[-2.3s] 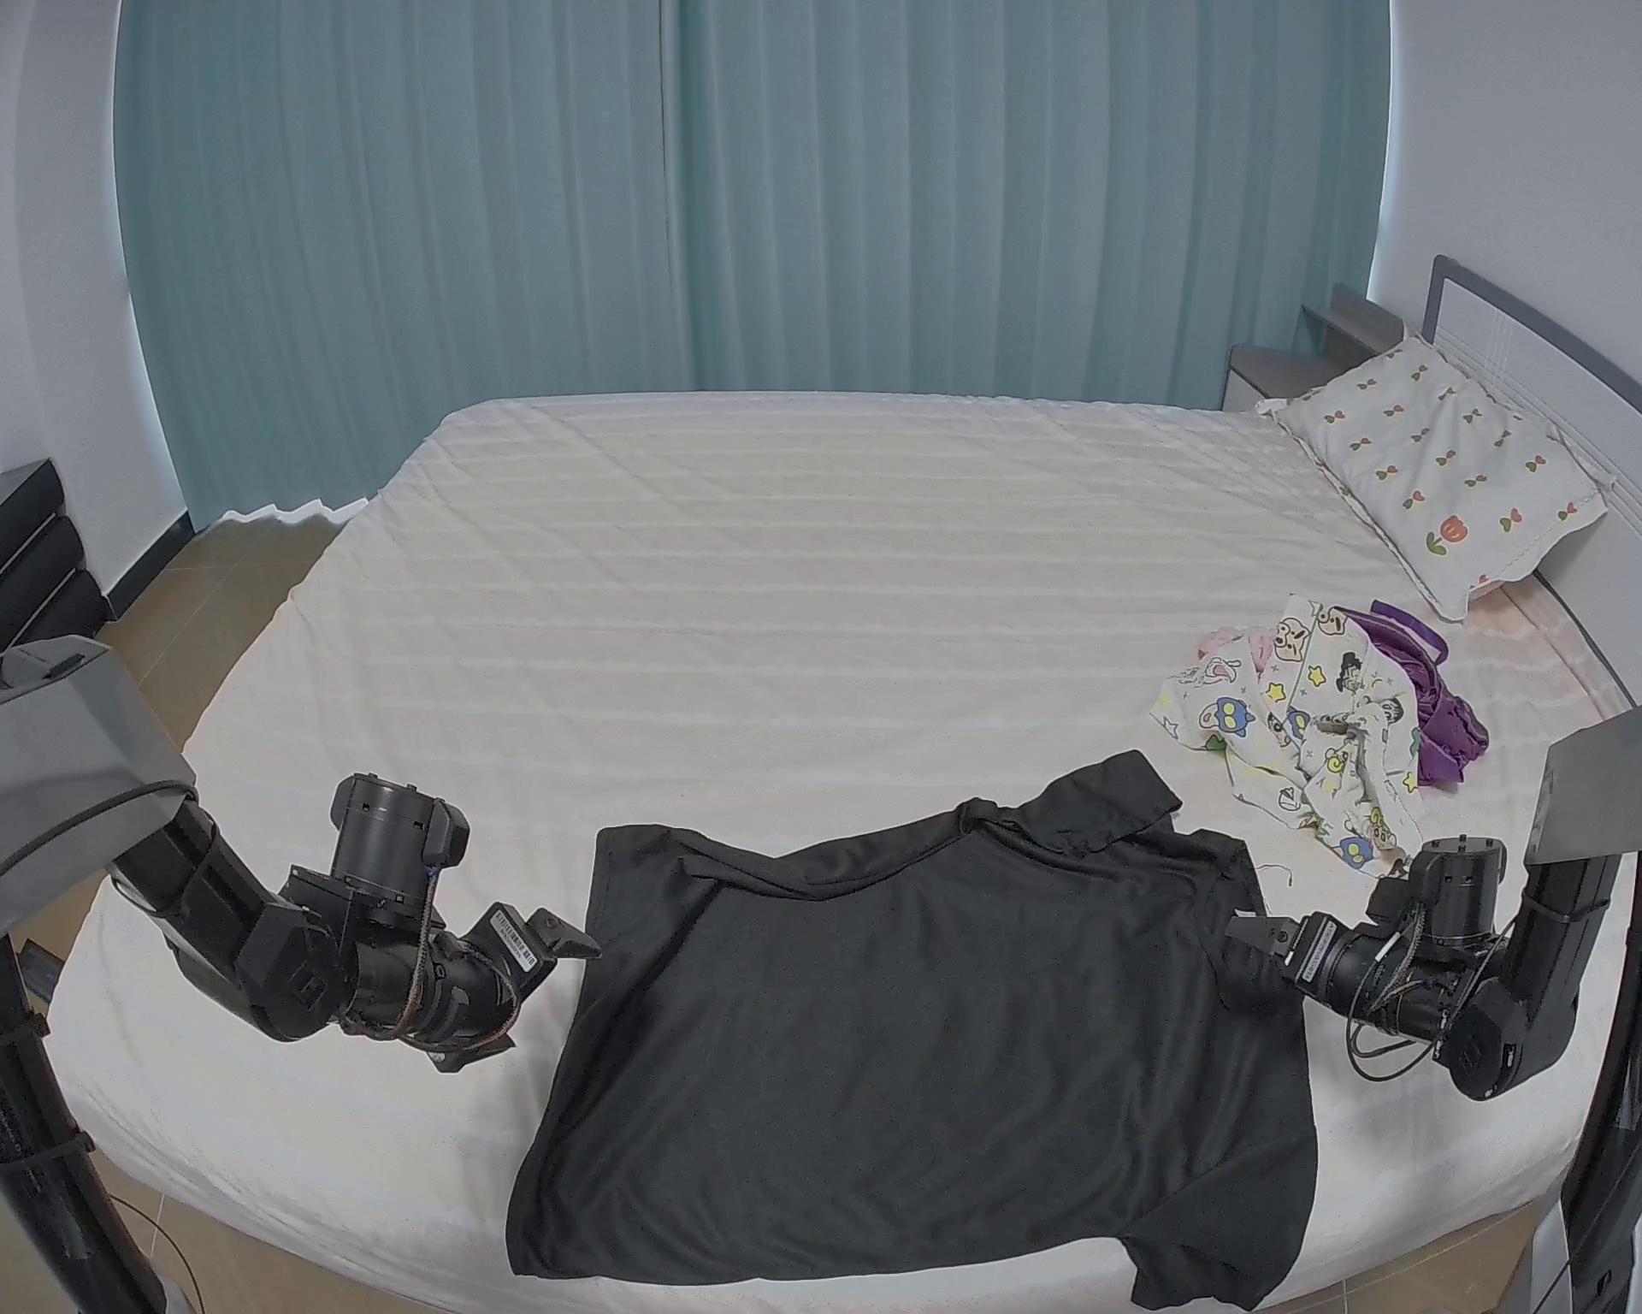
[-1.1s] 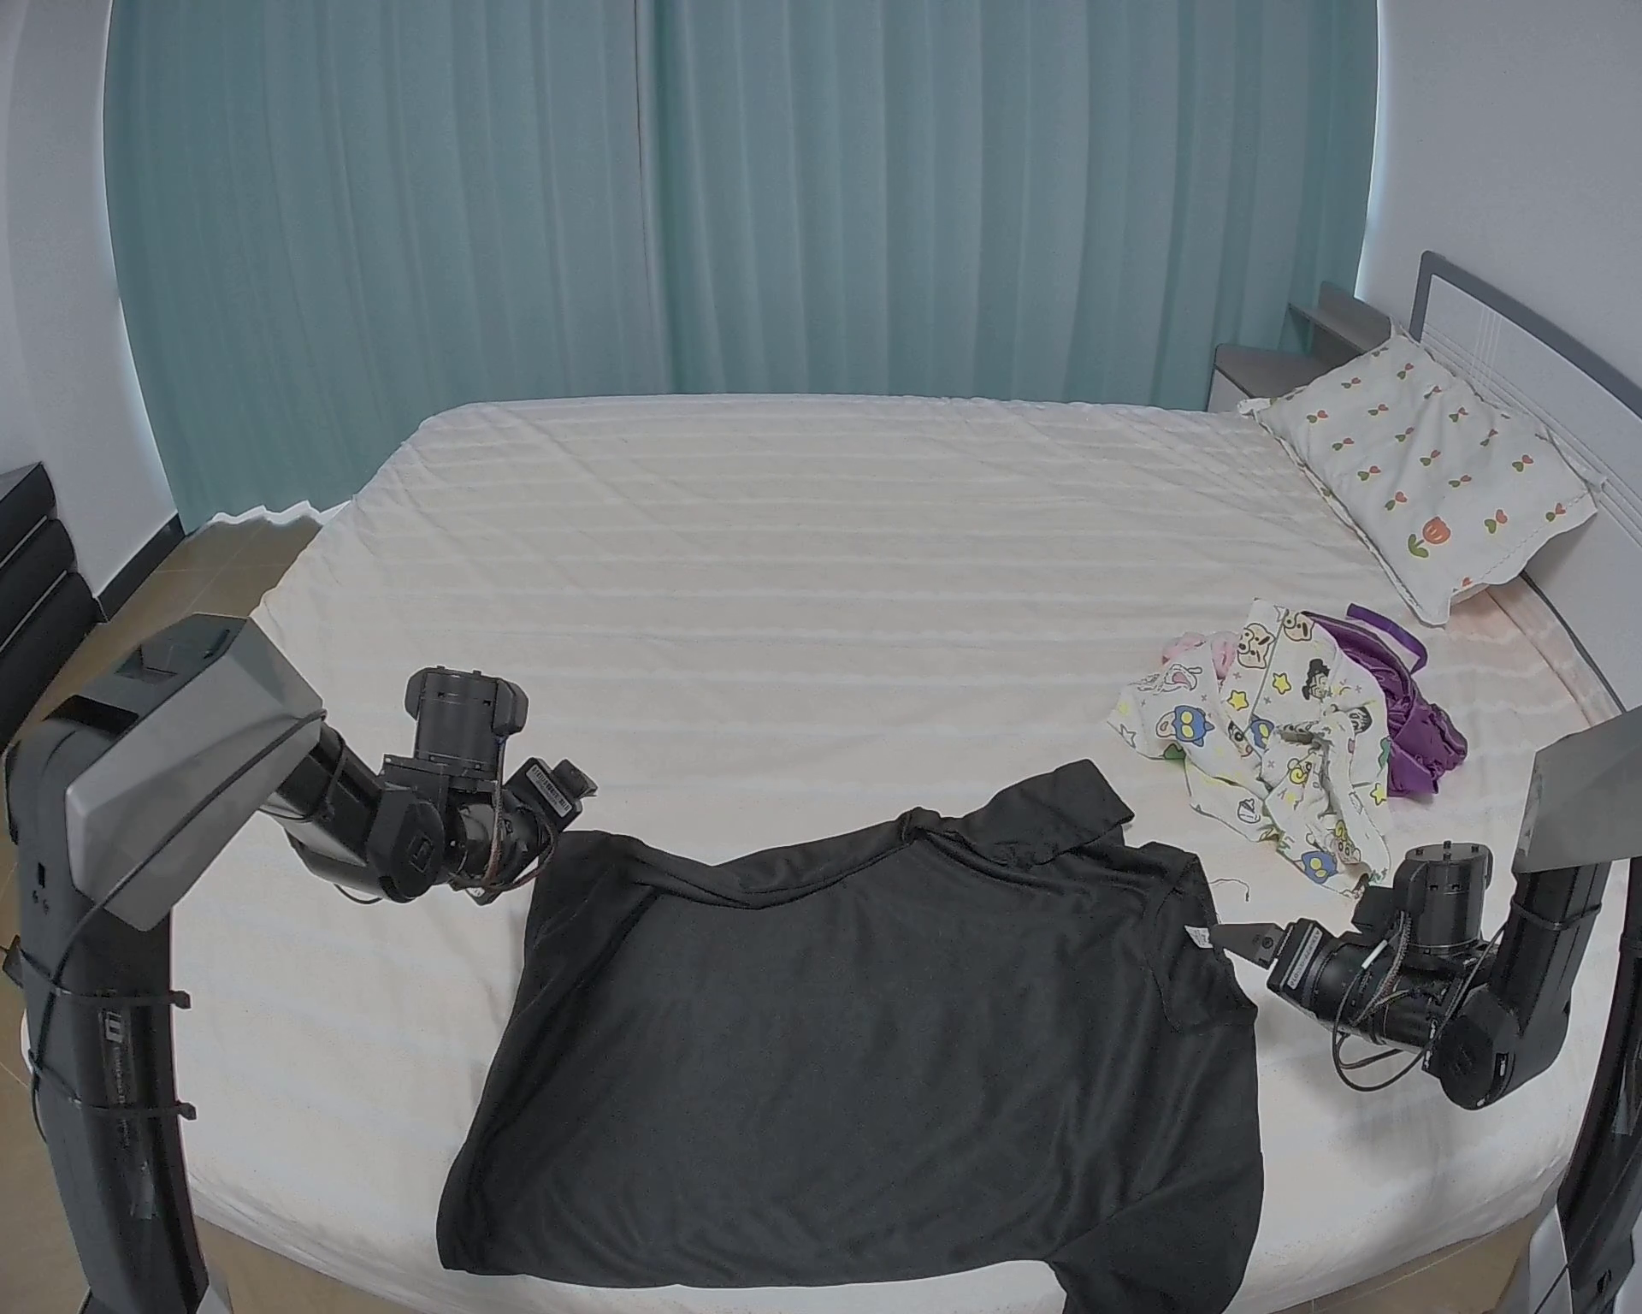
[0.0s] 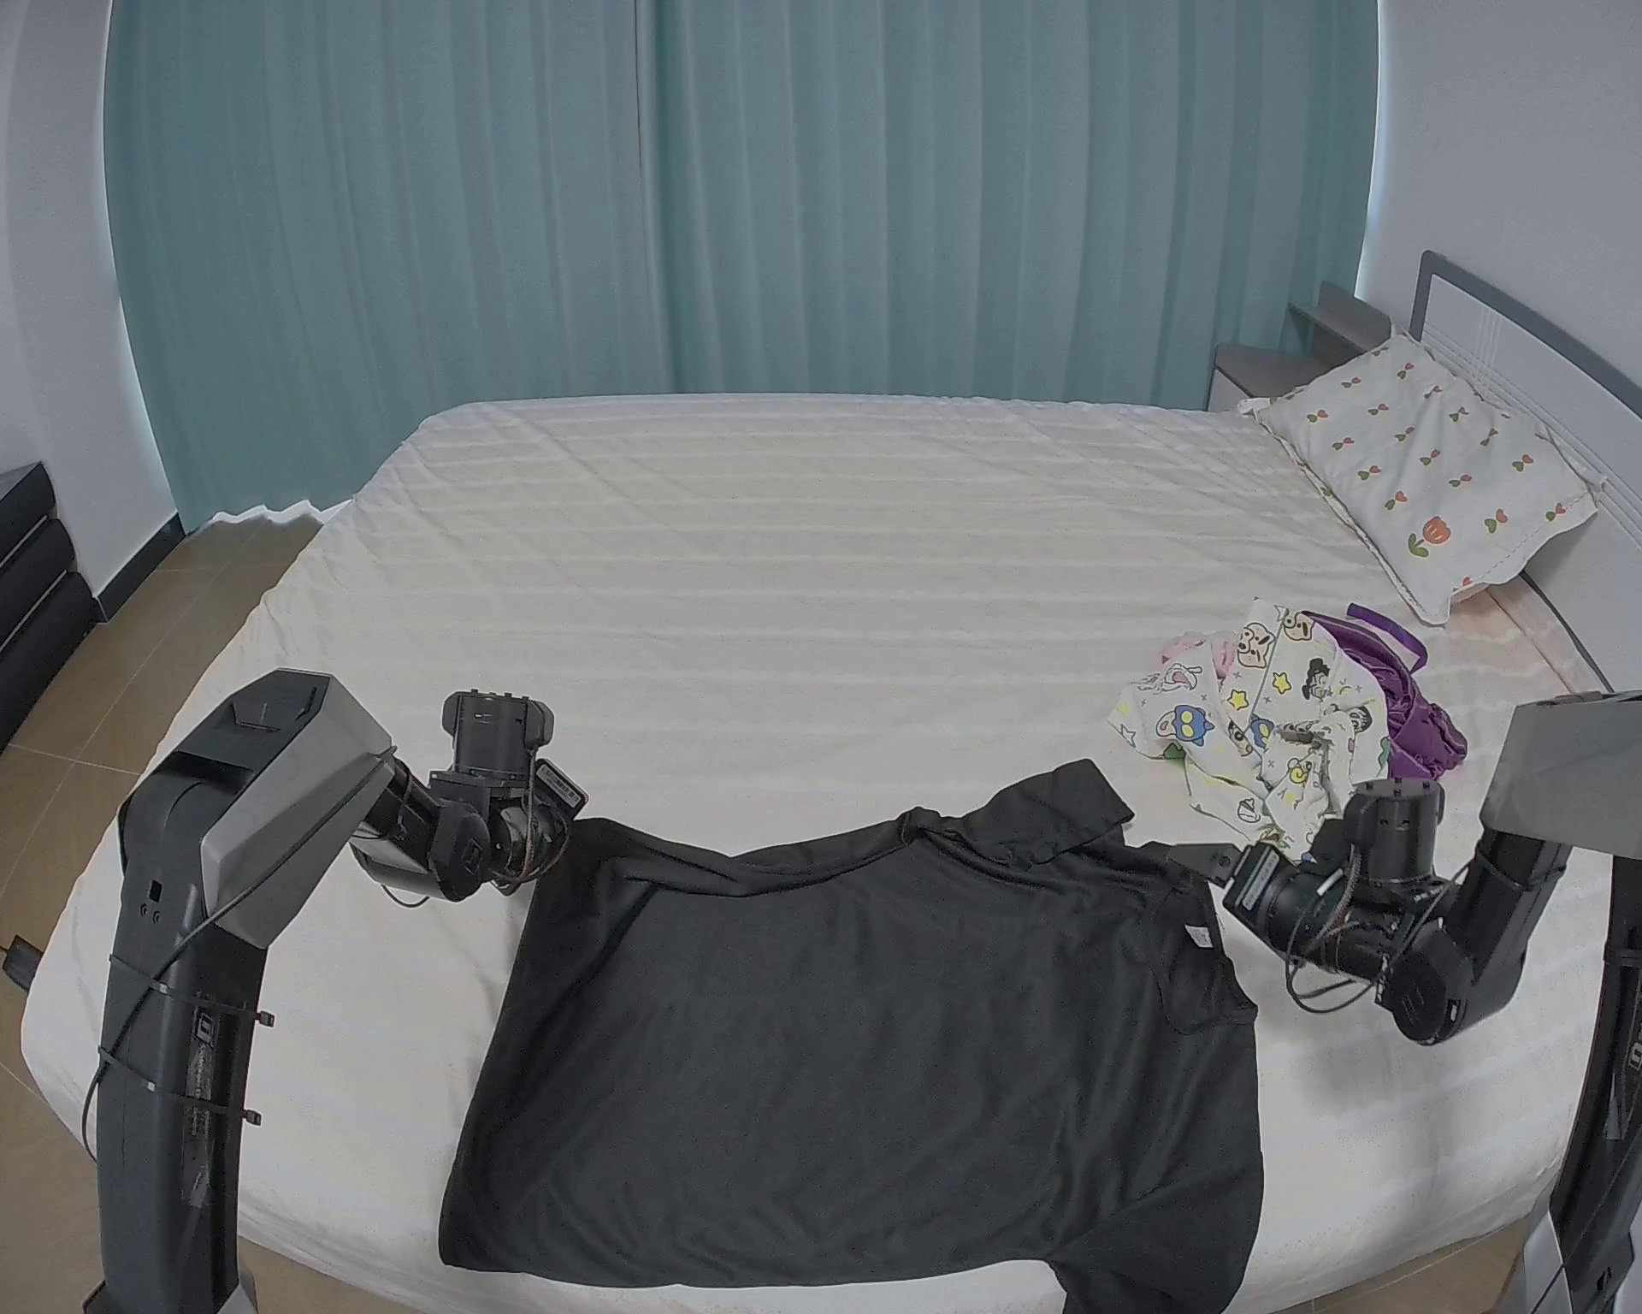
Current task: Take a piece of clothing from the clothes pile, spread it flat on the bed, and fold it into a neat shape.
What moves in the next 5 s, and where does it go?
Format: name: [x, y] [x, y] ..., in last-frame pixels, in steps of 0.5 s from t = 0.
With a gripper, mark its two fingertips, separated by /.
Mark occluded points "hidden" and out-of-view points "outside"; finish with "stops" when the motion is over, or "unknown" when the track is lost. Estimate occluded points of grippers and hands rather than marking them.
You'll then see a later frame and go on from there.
robot's left gripper: [550, 822]/[554, 818] [536, 810]/[540, 806] [534, 822]/[537, 818] [532, 823]/[536, 818] [522, 810]/[525, 805] [520, 814]/[523, 809] [504, 785]/[507, 780] [488, 816]/[522, 760] [475, 834]/[525, 752] stops
robot's right gripper: [1176, 854]/[1239, 911] [1094, 756]/[1164, 814] [1045, 784]/[1120, 836] [1045, 649]/[1108, 709] [1102, 696]/[1168, 751] [1064, 673]/[1133, 733] [1008, 733]/[1082, 789] [991, 756]/[1062, 815] [1018, 616]/[1066, 690] [1018, 633]/[1076, 701] [1069, 698]/[1136, 755]

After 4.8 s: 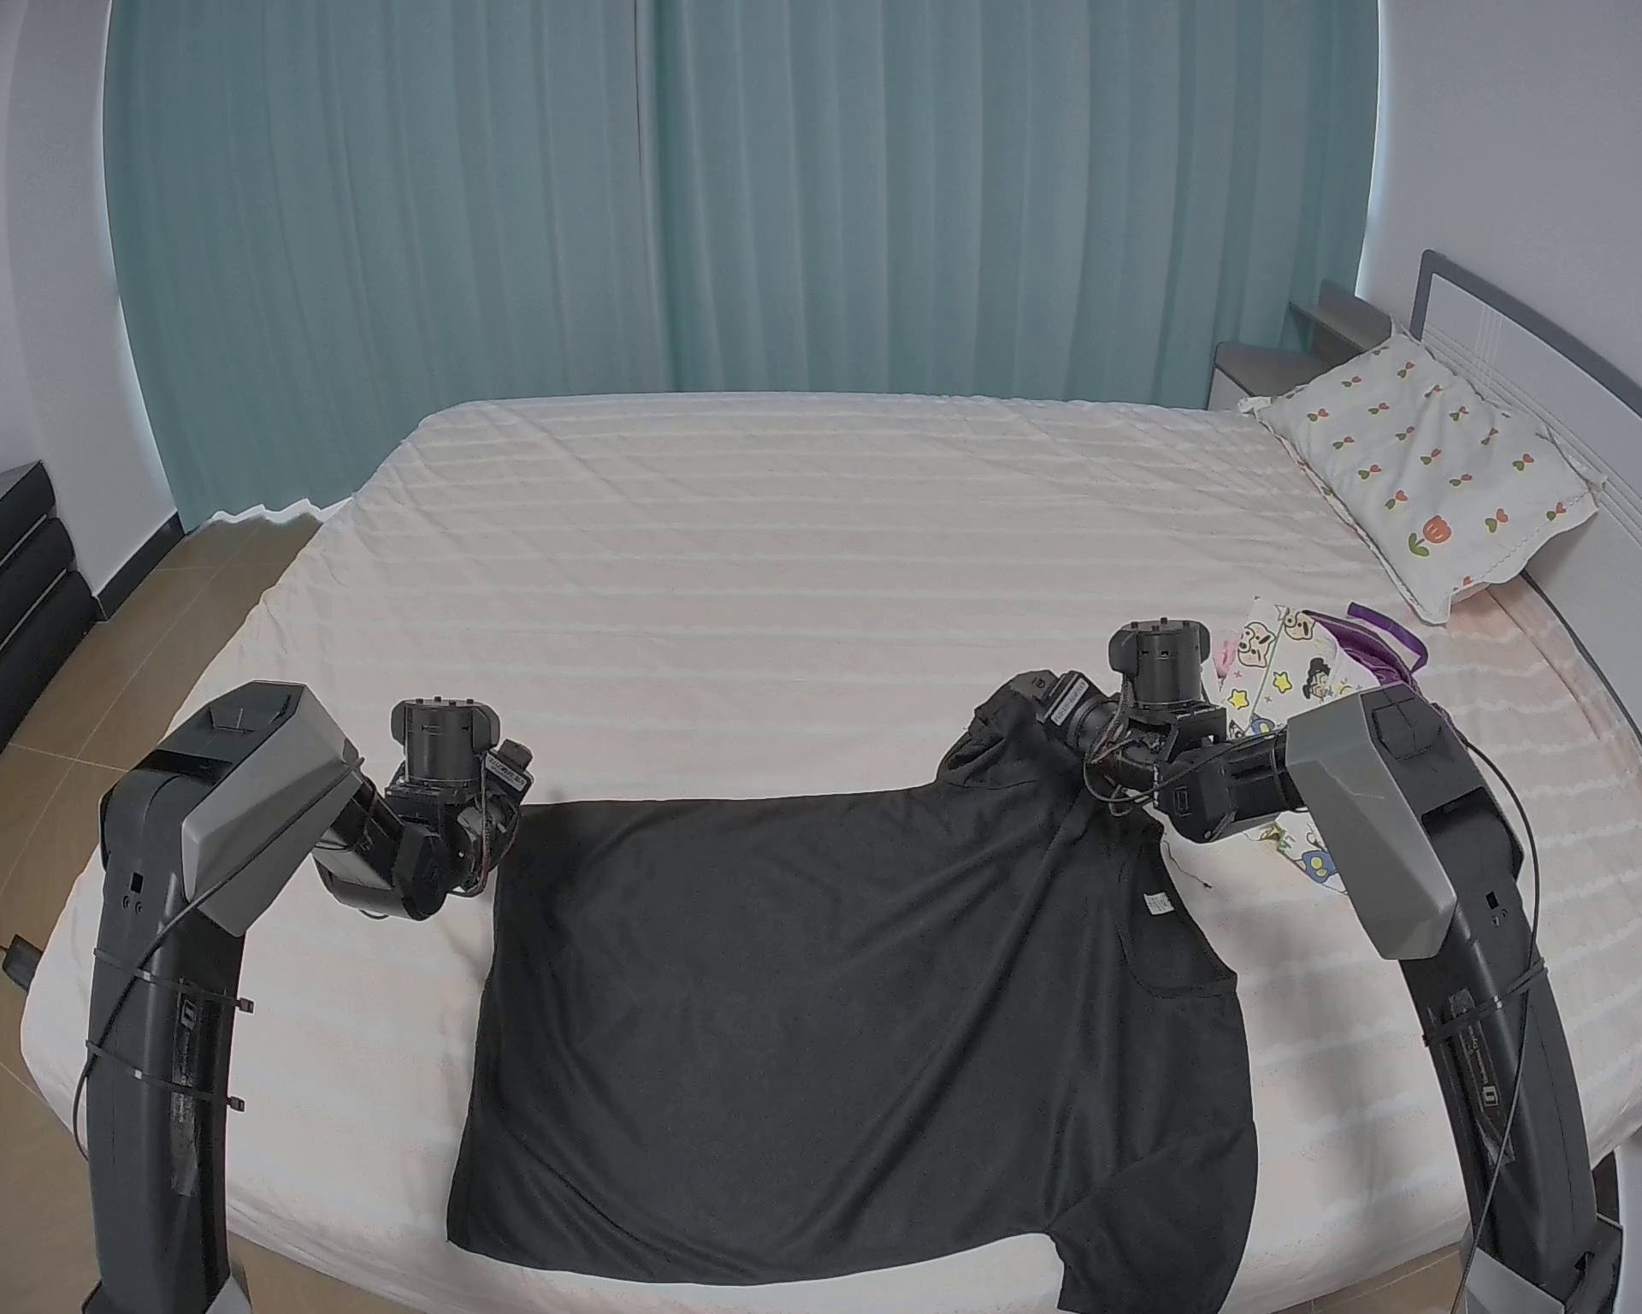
black T-shirt: [877, 1014] [877, 1014] [877, 1014] [877, 1007] [877, 996] [877, 996] [877, 998] [877, 998] [874, 958] [872, 912] [872, 880]
robot's left gripper: [472, 838]/[523, 756] [475, 838]/[526, 756] [477, 842]/[544, 775] [520, 810]/[524, 807] [492, 771]/[496, 767] [491, 779]/[506, 761] [455, 790]/[510, 714] [442, 772]/[499, 687] [432, 916]/[494, 829] [441, 1048]/[508, 966] [465, 1046]/[539, 971]
robot's right gripper: [1029, 681]/[1094, 742] [1098, 715]/[1167, 768] [1082, 742]/[1152, 791] [1095, 772]/[1111, 782] [1119, 745]/[1123, 748] [1103, 739]/[1133, 761] [1110, 741]/[1180, 794] [1166, 791]/[1236, 854] [1200, 848]/[1265, 922] [1190, 888]/[1245, 972] [1178, 911]/[1234, 993]

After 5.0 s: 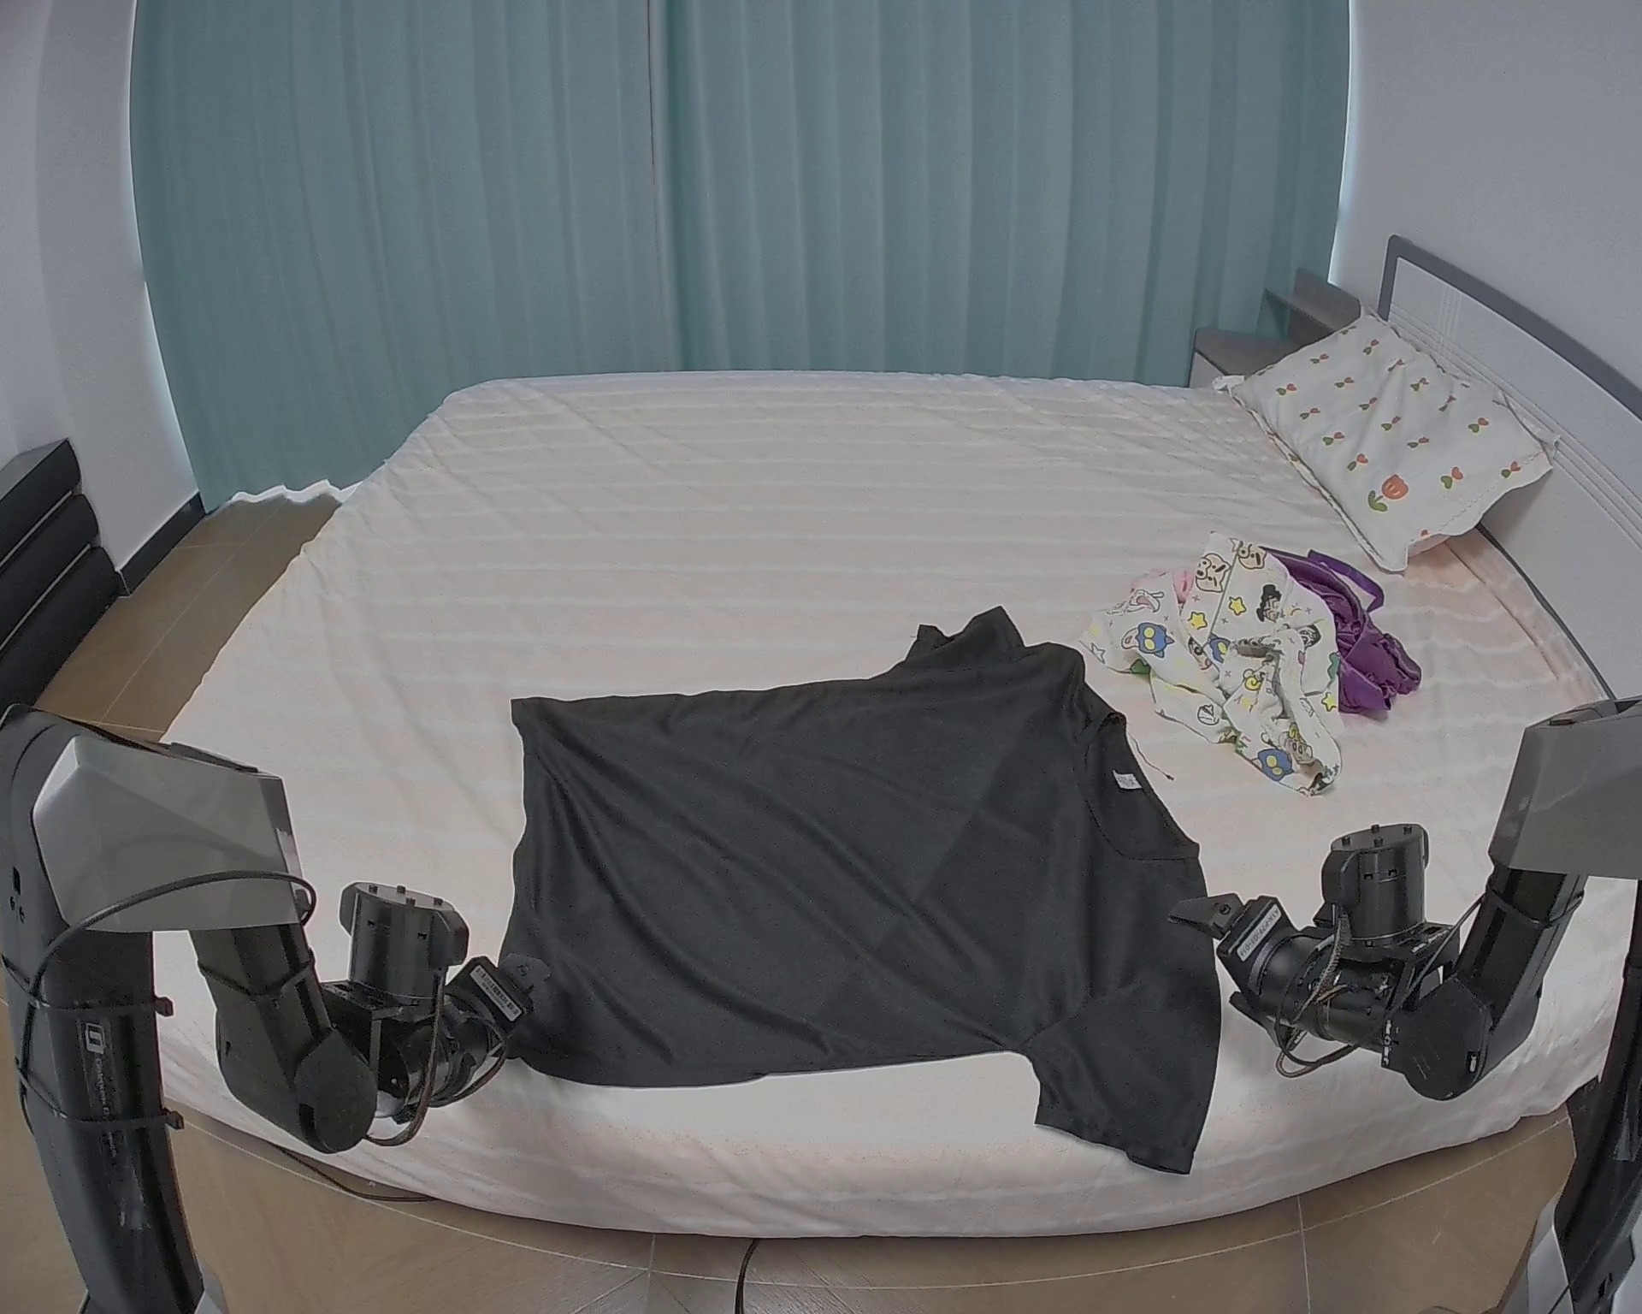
robot's left gripper: [465, 1046]/[539, 971] [502, 1030]/[511, 1022] [468, 1041]/[473, 1036] [466, 1036]/[471, 1032] [467, 1035]/[472, 1030] [467, 1034]/[472, 1030] [468, 1034]/[472, 1030] [463, 1025]/[467, 1020] [448, 980]/[452, 975] [432, 971]/[437, 966] [436, 1057]/[442, 1053]
robot's right gripper: [1178, 911]/[1234, 993] [1168, 953]/[1237, 1020] [1150, 1084]/[1239, 1119] [1104, 1132]/[1201, 1150] [1106, 1159]/[1202, 1165] [1103, 1148]/[1197, 1157] [1149, 1148]/[1155, 1149] [1196, 1124]/[1201, 1125] [1222, 1027]/[1226, 1028] [1245, 1010]/[1249, 1012] [1257, 1087]/[1261, 1087]

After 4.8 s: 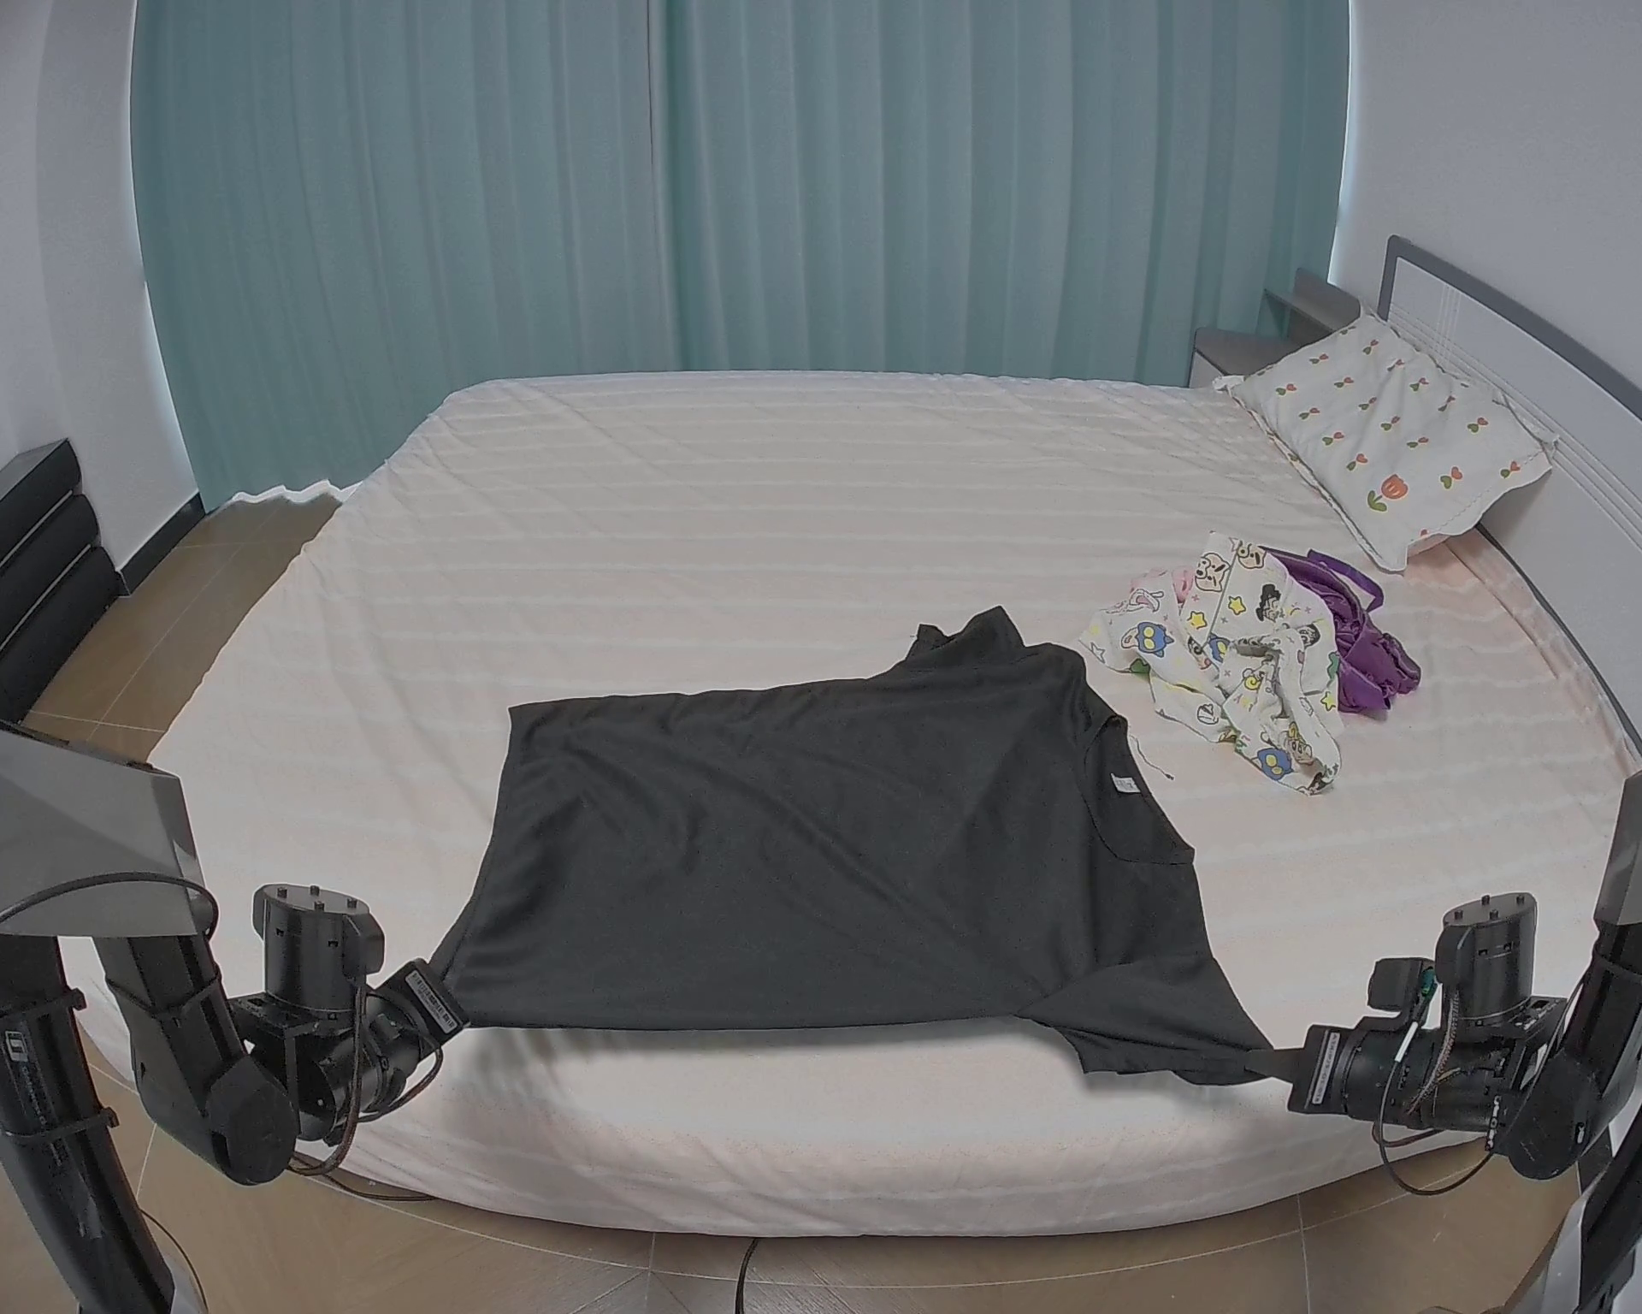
black T-shirt: [859, 862] [851, 903] [847, 918] [842, 897] [846, 876] [847, 870] stops
robot's left gripper: [430, 1005]/[436, 1001] [436, 1092]/[441, 1089] [428, 1124]/[434, 1122] [426, 1063]/[432, 1060] [422, 973]/[428, 969] [429, 941]/[434, 938] [446, 920]/[451, 917] [462, 909]/[467, 905] [475, 900]/[480, 896] [450, 926]/[518, 879] [408, 898]/[477, 825]
robot's right gripper: [1252, 1054]/[1256, 1054] [1262, 1121]/[1267, 1120] [1267, 1127]/[1272, 1126] [1263, 1017]/[1267, 1016] [1244, 907]/[1249, 907] [1224, 864]/[1228, 864] [1211, 838]/[1216, 838] [1197, 821]/[1202, 822] [1178, 836]/[1182, 837] [1133, 835]/[1208, 860] [1129, 801]/[1192, 872]

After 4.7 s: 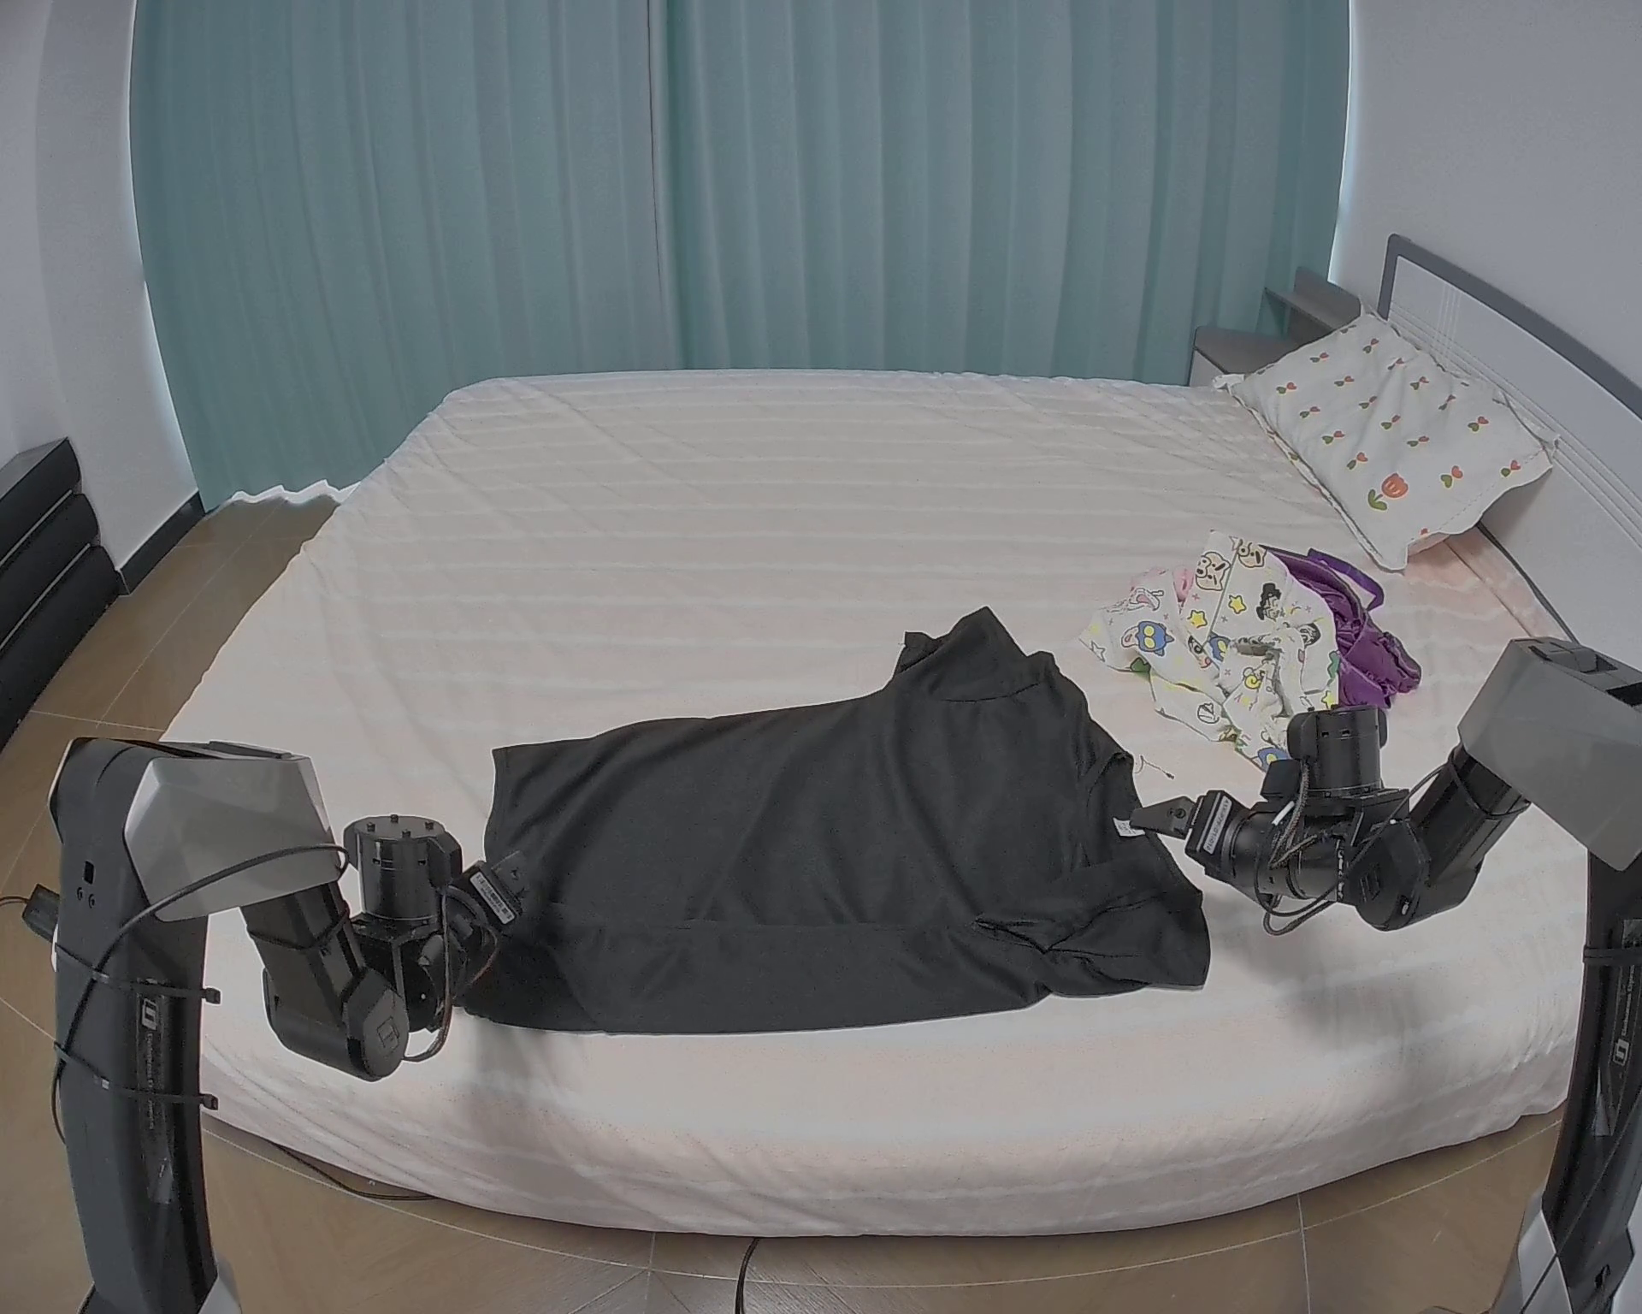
robot's left gripper: [436, 920]/[515, 862] [414, 933]/[466, 842] [447, 973]/[496, 881] [452, 981]/[501, 891] stops
robot's right gripper: [1136, 818]/[1208, 866] [1103, 812]/[1164, 888] [1078, 837]/[1140, 912] [1086, 856]/[1123, 899] [1111, 869]/[1115, 873] [1126, 867]/[1130, 871] [1123, 918]/[1133, 924] [1100, 914]/[1194, 963] [1097, 869]/[1173, 928] [1108, 869]/[1156, 915] [1154, 886]/[1157, 889]

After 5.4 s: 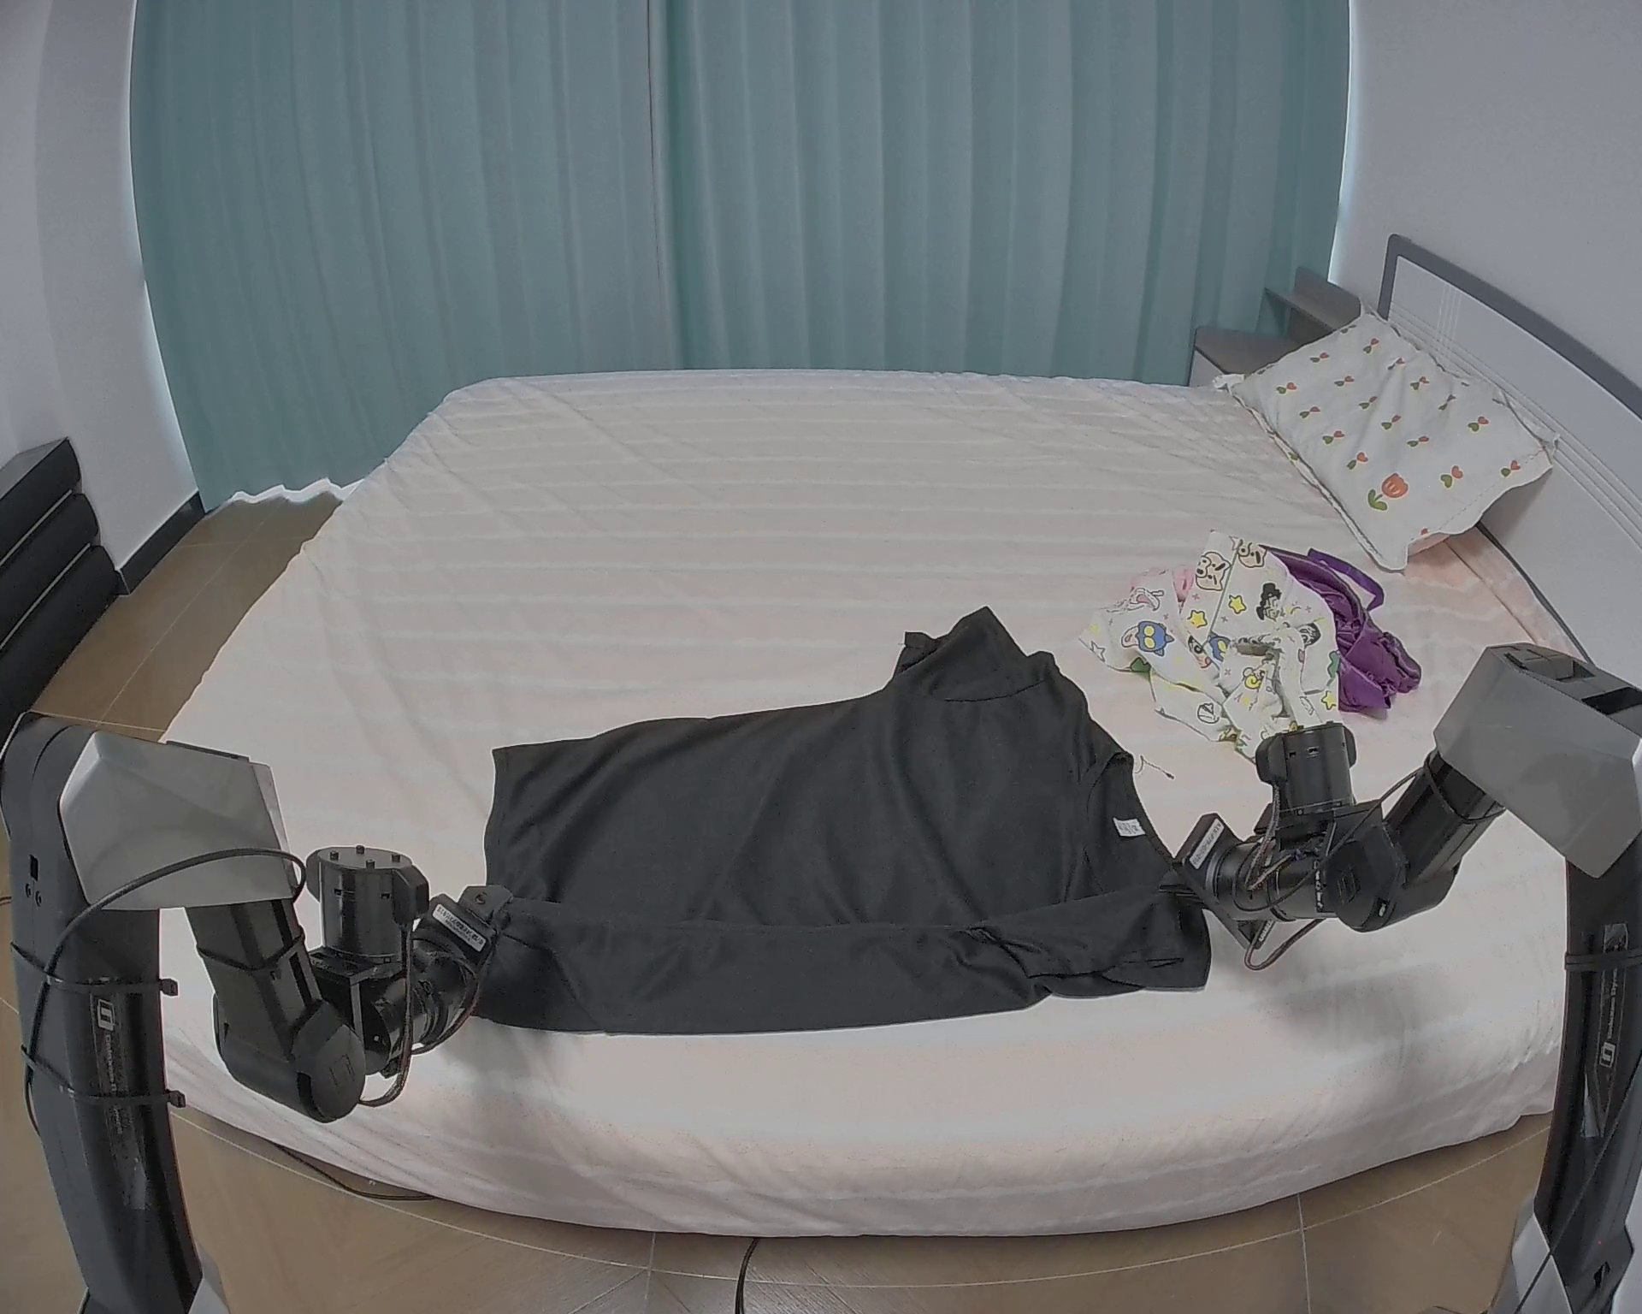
black T-shirt: [847, 860] [847, 860] [844, 898] [844, 957] [844, 963] [844, 942] [844, 933] stops
robot's left gripper: [454, 986]/[505, 897] [435, 962]/[483, 869] [427, 950]/[472, 855] [424, 967]/[480, 882] [425, 985]/[486, 904] [432, 1003]/[496, 924] [443, 1002]/[515, 928] [444, 988]/[517, 916] [461, 965]/[466, 961] stops
robot's right gripper: [1167, 882]/[1173, 888] [1145, 821]/[1207, 894] [1160, 793]/[1220, 869] [1155, 801]/[1218, 876] [1153, 809]/[1216, 882] [1144, 819]/[1210, 890] [1141, 824]/[1207, 895] [1139, 832]/[1206, 900] [1137, 858]/[1209, 917] [1119, 904]/[1196, 942] [1089, 953]/[1163, 973]

